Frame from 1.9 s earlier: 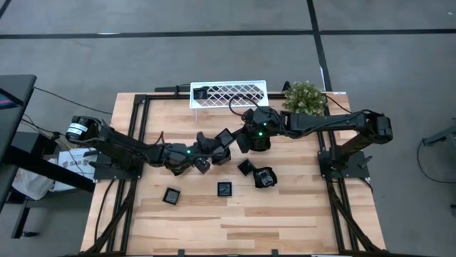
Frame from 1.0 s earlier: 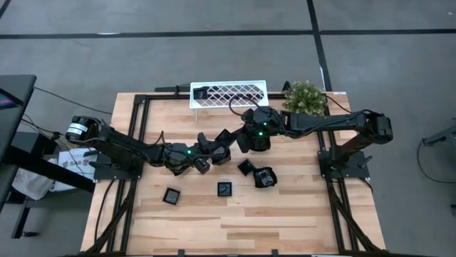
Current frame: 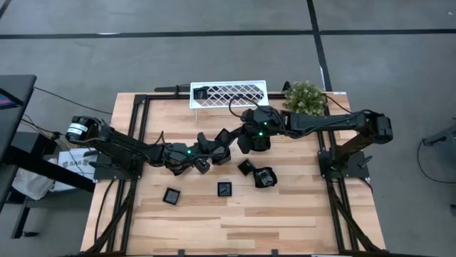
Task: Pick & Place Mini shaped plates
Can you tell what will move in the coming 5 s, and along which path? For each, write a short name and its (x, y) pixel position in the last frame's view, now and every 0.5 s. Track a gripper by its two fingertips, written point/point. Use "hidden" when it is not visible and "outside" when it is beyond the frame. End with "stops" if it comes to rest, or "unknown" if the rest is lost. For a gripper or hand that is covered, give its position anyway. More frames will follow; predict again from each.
black square mini plate: (224, 138) (224, 137) (223, 137) (223, 138) (223, 138) (223, 137) (219, 130) (208, 109) (201, 94) stops
robot's left gripper: (222, 143)/(222, 144) (222, 143)/(222, 144) (222, 143)/(222, 143) (222, 143)/(222, 144) (222, 143)/(222, 143) (222, 143)/(222, 144) (221, 142)/(221, 142) (204, 111)/(205, 111) (202, 98)/(202, 99) stops
robot's right gripper: (230, 134)/(230, 134) (229, 133)/(229, 133) (227, 131)/(227, 131) (226, 132)/(226, 132) (226, 132)/(226, 132) (226, 132)/(227, 132) (228, 132)/(229, 127) (243, 119)/(245, 114) (239, 122)/(241, 118) stops

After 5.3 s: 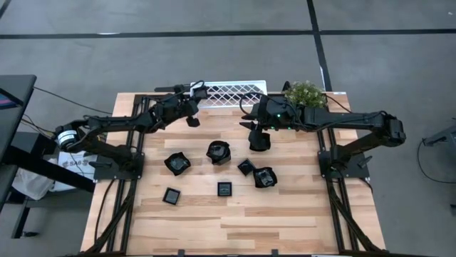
robot's right gripper: (240, 123)/(242, 118) (240, 123)/(242, 118) (240, 123)/(242, 118) (241, 124)/(243, 119) (241, 124)/(243, 119) (241, 124)/(243, 119) (242, 124)/(243, 120) (242, 124)/(244, 120) (242, 125)/(244, 120) (242, 125)/(244, 120) (244, 133)/(245, 128)

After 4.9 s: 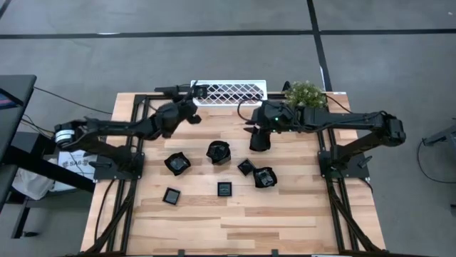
robot's left gripper: (192, 93)/(193, 94) (194, 154)/(194, 156) (193, 184)/(193, 186) (203, 172)/(203, 174) (205, 175)/(205, 176) stops
robot's right gripper: (244, 130)/(245, 125) (245, 155)/(246, 150) (252, 183)/(252, 177) (250, 166)/(250, 161) (245, 167)/(243, 162) (242, 164)/(241, 160) stops

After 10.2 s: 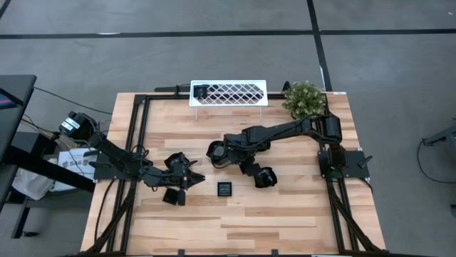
black square mini plate: (247, 166) (247, 166) (244, 164) (244, 160) (245, 156) (242, 142) (226, 124) (217, 113) (221, 119) (227, 137) (224, 148)
robot's left gripper: (205, 178)/(205, 179) (205, 178)/(205, 179) (205, 178)/(205, 179) (205, 178)/(205, 179) (205, 178)/(205, 179) (205, 178)/(205, 179) (204, 163)/(205, 165) (209, 158)/(210, 160) (207, 142)/(209, 144) (209, 139)/(211, 143) (211, 148)/(212, 153)
robot's right gripper: (243, 162)/(243, 162) (243, 162)/(243, 162) (242, 161)/(242, 161) (239, 158)/(239, 158) (242, 152)/(242, 152) (241, 136)/(241, 136) (228, 118)/(228, 118) (220, 107)/(220, 107) (227, 113)/(227, 113) (233, 134)/(233, 134) (229, 143)/(229, 143)

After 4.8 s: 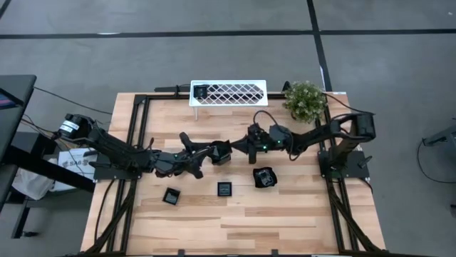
robot's left gripper: (211, 144)/(212, 149) (210, 161)/(210, 165) (212, 156)/(211, 160) (215, 154)/(214, 157) (216, 158)/(215, 161) (217, 160)/(215, 163) (218, 159)/(216, 162) (218, 162)/(217, 165) (219, 161)/(217, 163) (218, 161)/(218, 161) (219, 147)/(219, 149)

